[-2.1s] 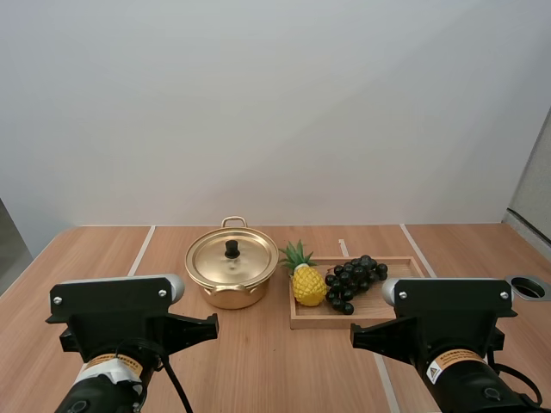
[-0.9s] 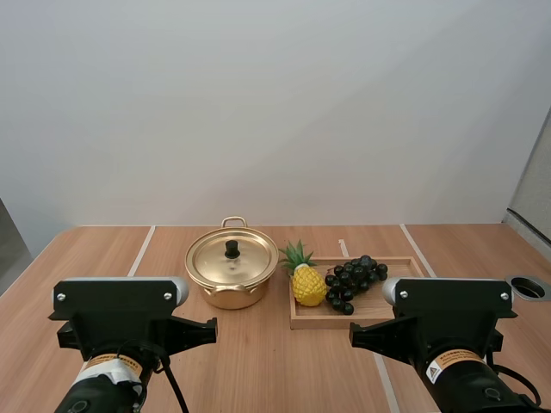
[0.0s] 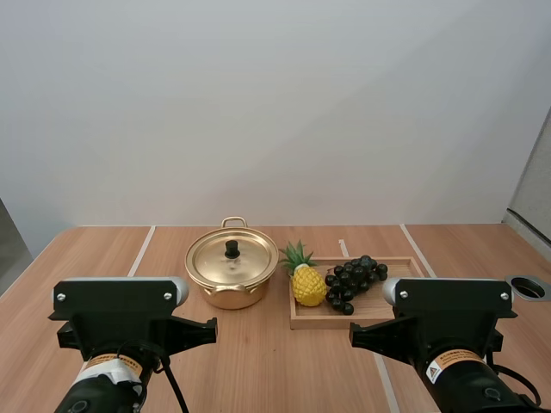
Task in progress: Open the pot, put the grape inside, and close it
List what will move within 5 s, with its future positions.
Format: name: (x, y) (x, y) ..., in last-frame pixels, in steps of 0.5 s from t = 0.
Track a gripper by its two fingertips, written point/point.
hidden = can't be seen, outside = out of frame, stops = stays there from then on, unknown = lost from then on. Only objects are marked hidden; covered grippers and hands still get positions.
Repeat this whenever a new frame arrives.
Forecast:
robot's left gripper: (161, 296)/(161, 296) (160, 296)/(160, 296) (158, 290)/(158, 290) (86, 126)/(86, 126) (19, 15)/(19, 15) outside outside outside/(162, 17) (168, 122)/(207, 150) (198, 203)/(224, 226) (223, 215)/(241, 240)
robot's right gripper: (402, 307)/(402, 307) (402, 307)/(402, 307) (403, 293)/(403, 293) (460, 134)/(460, 134) (506, 44)/(506, 44) outside outside outside (383, 73)/(441, 54) (376, 142)/(425, 114) (364, 182)/(406, 154)

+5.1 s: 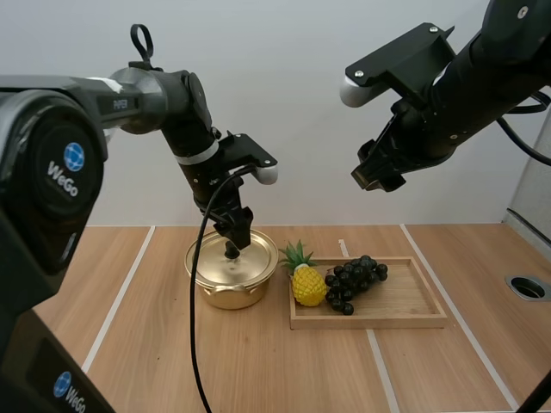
gold pot lid with black knob: (232, 256) (232, 256) (232, 256) (231, 256) (225, 222) (205, 115) (184, 7) hidden hidden hidden hidden
robot's left gripper: (227, 221)/(244, 246) (227, 217)/(243, 239) (229, 230)/(245, 250) (229, 238)/(245, 257) (232, 239)/(239, 246) (217, 110)/(227, 120) outside outside outside outside outside
robot's right gripper: (364, 182)/(405, 154) (362, 182)/(403, 153) (361, 182)/(402, 153) (361, 182)/(401, 153) (360, 182)/(401, 153) (360, 182)/(400, 153) (355, 181)/(396, 153) (348, 169)/(400, 164) (419, 155)/(473, 181) (391, 206)/(434, 230) (371, 215)/(408, 240)

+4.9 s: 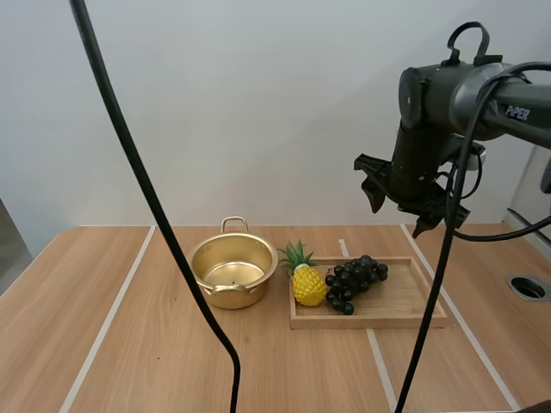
bunch of dark grapes: (353, 281) (353, 281) (353, 281) (352, 281) (350, 281) (352, 271) (375, 208) (385, 119) (346, 62) (279, 115) (212, 168)
robot's right gripper: (378, 209)/(417, 233) (357, 249)/(390, 272) (345, 262)/(375, 284) (339, 267)/(367, 289) (337, 270)/(364, 292) (347, 269)/(362, 281) (369, 206)/(387, 217) (392, 91)/(414, 104) (318, 49)/(341, 52) (232, 102)/(247, 102) (199, 170)/(210, 167)

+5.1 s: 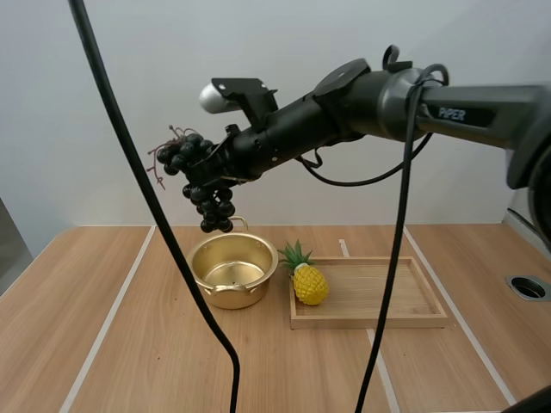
bunch of dark grapes: (199, 178) (211, 202) (224, 226) (236, 250) (235, 255) (233, 260) (231, 266) (230, 271) stops
robot's right gripper: (193, 183)/(204, 179) (200, 221)/(209, 216) (215, 243)/(222, 237) (234, 254)/(240, 247) (238, 264)/(244, 257) (238, 275)/(244, 268) (232, 281)/(249, 263) (225, 258)/(246, 238) (230, 224)/(255, 204) (263, 179)/(294, 160) (286, 189)/(325, 159)

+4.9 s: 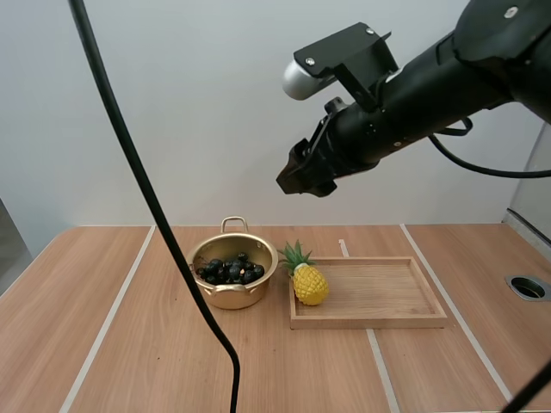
gold pot lid with black knob: hidden hidden hidden hidden (194, 53) (213, 170) (227, 225) (229, 240) (231, 249) (235, 256) (233, 256)
robot's left gripper: outside outside outside outside (195, 28)/(211, 39) (221, 161)/(231, 170) (234, 211)/(242, 219) (236, 232)/(243, 240) (236, 235)/(243, 242) (242, 244)/(249, 251) (241, 244)/(248, 251)
robot's right gripper: (282, 185)/(319, 158) (330, 209)/(375, 167) (376, 197)/(376, 197) (369, 196)/(369, 196) stops

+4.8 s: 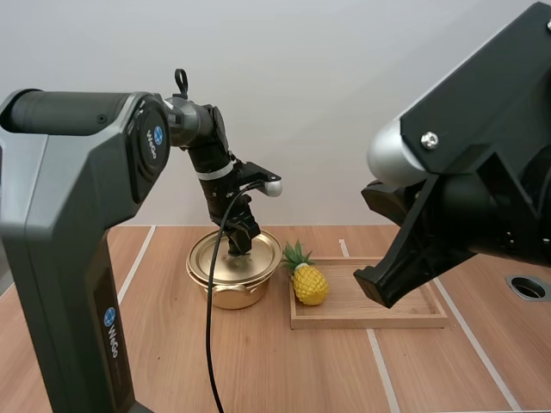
robot's left gripper: (241, 244)/(248, 251) (237, 245)/(244, 252) (236, 244)/(245, 253) (231, 197)/(254, 216) (201, 75)/(234, 106) outside/(192, 13) (105, 12)/(106, 12) (103, 144)/(103, 144) (100, 183)/(100, 183) (129, 208)/(129, 208) (160, 266)/(160, 266)
robot's right gripper: (368, 196)/(368, 196) (367, 196)/(367, 196) (363, 196)/(363, 196) (363, 196)/(363, 196) (364, 196)/(364, 196) (370, 196)/(370, 196) (372, 196)/(372, 196) (444, 170)/(444, 170) (441, 207)/(441, 207) (437, 219)/(437, 219) (403, 275)/(403, 275)

